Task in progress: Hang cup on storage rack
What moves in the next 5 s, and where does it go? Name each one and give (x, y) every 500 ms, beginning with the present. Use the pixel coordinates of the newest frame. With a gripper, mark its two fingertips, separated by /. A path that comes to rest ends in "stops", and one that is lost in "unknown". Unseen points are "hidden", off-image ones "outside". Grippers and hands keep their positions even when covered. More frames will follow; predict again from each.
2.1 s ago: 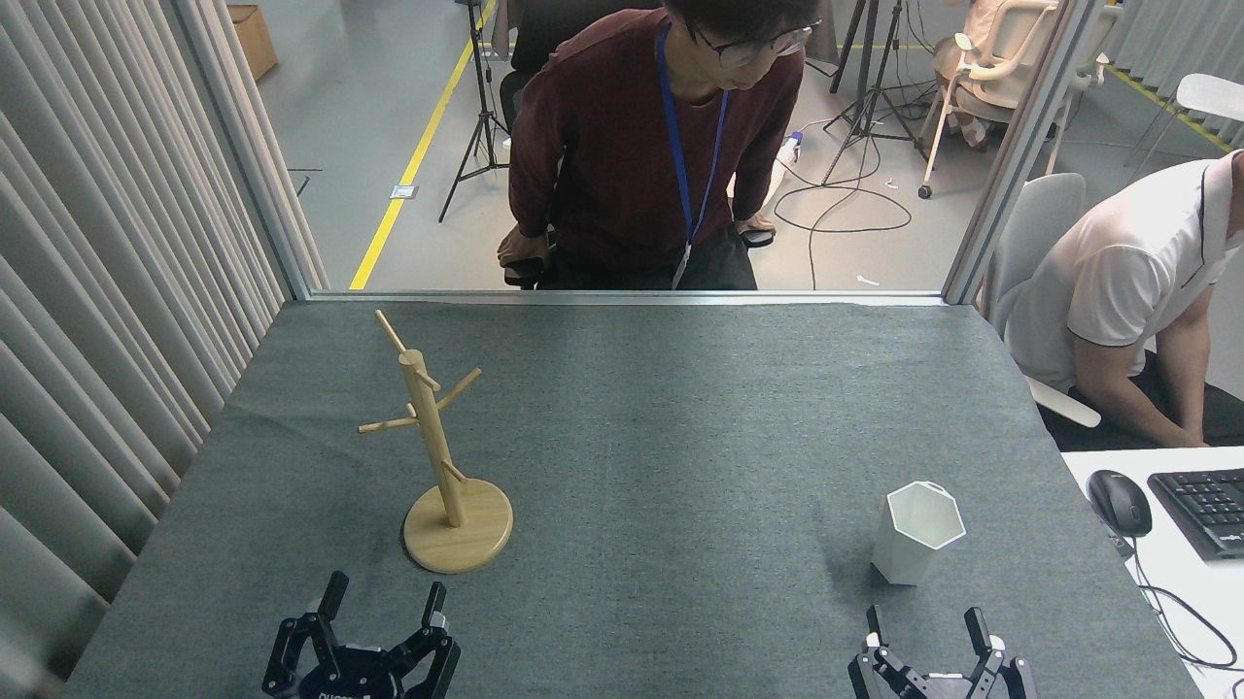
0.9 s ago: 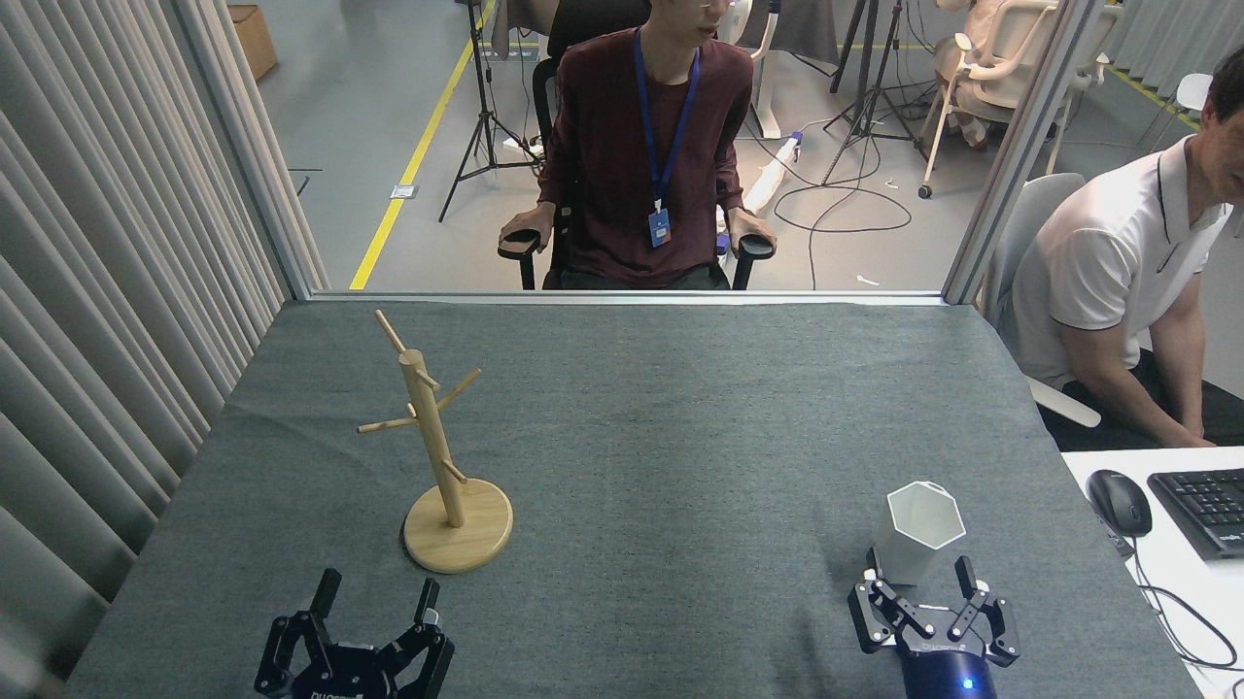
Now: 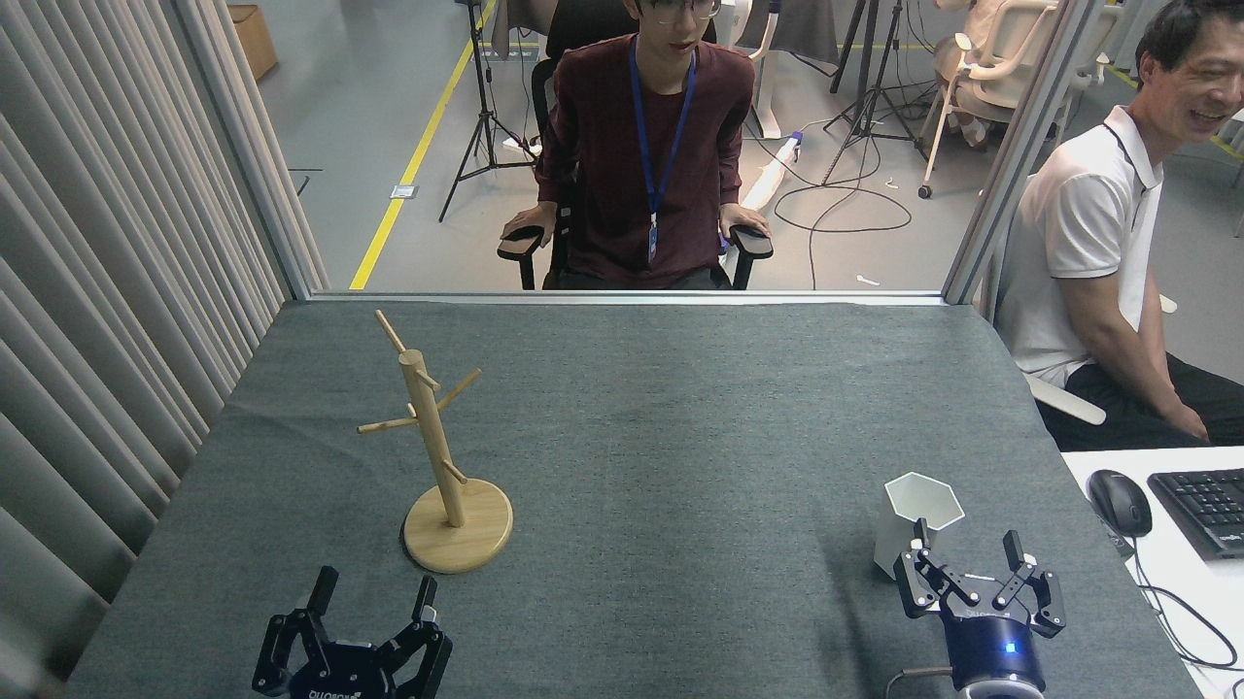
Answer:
white hexagonal cup: (915, 526) (914, 530) (913, 530) (911, 527) (913, 533) (911, 563) (805, 544) (640, 548) (573, 588) (535, 631) (528, 630)
robot's left gripper: (337, 567)/(427, 573) (334, 563)/(425, 569) (315, 568)/(408, 572) (311, 569)/(403, 573) (309, 569)/(402, 573) (317, 566)/(409, 571) (439, 596)/(527, 630) (504, 610)/(586, 651) (507, 608)/(589, 648) (504, 599)/(588, 639) (524, 596)/(573, 619)
robot's right gripper: (1002, 531)/(920, 523) (986, 541)/(906, 533) (949, 528)/(872, 523) (942, 514)/(869, 509) (932, 511)/(883, 507) (948, 555)/(893, 554) (811, 520)/(755, 528) (644, 514)/(584, 540) (579, 554)/(514, 586) (550, 601)/(488, 637) (564, 615)/(466, 672)

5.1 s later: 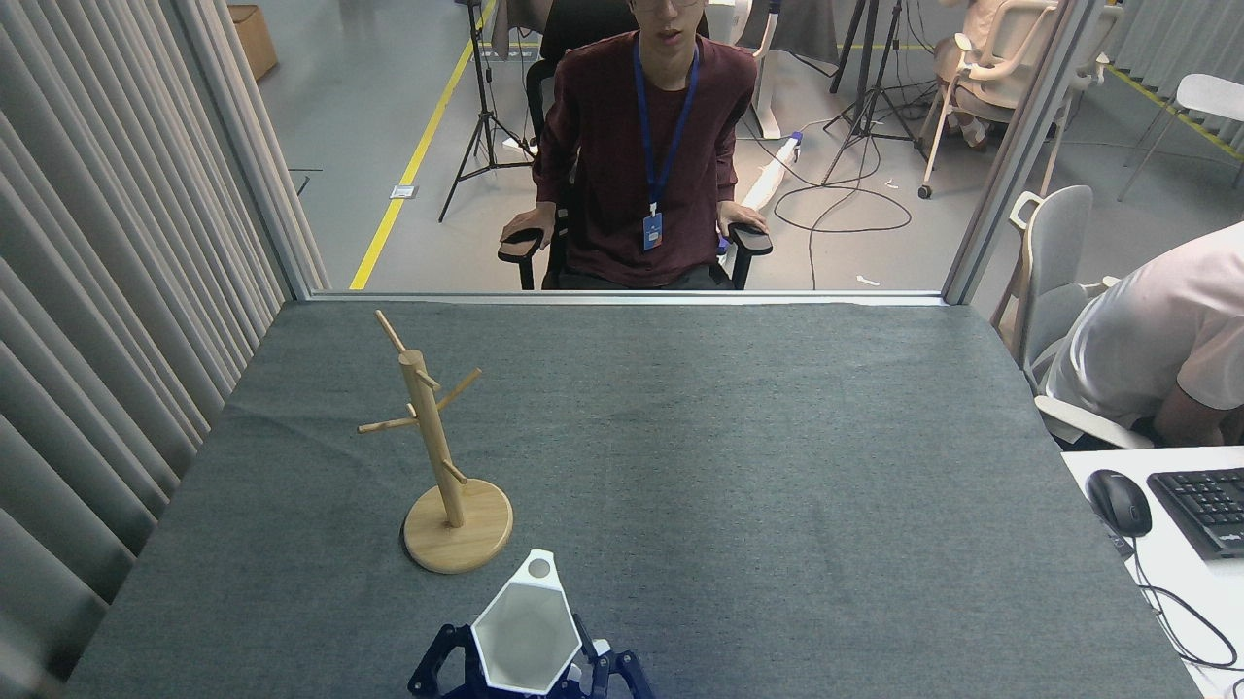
white hexagonal cup: (527, 629) (525, 627) (472, 610) (373, 549) (340, 483) (350, 461) (371, 467) stops
robot's left gripper: (524, 593)/(573, 616) (525, 594)/(569, 615) (490, 584)/(529, 599) (358, 539)/(395, 543) (303, 452)/(336, 452) (325, 443)/(356, 448) (314, 456)/(398, 471) (333, 472)/(415, 490) (319, 527)/(404, 543) (310, 574)/(404, 583) (310, 608)/(401, 611)
robot's right gripper: (564, 617)/(466, 673) (629, 561)/(524, 602) (854, 576)/(768, 573) (872, 591)/(786, 592) (872, 588)/(786, 588) (868, 581)/(782, 581) (870, 583)/(784, 583) (873, 584)/(787, 584) (880, 583)/(794, 583) (931, 593)/(841, 596) (933, 597)/(842, 599)

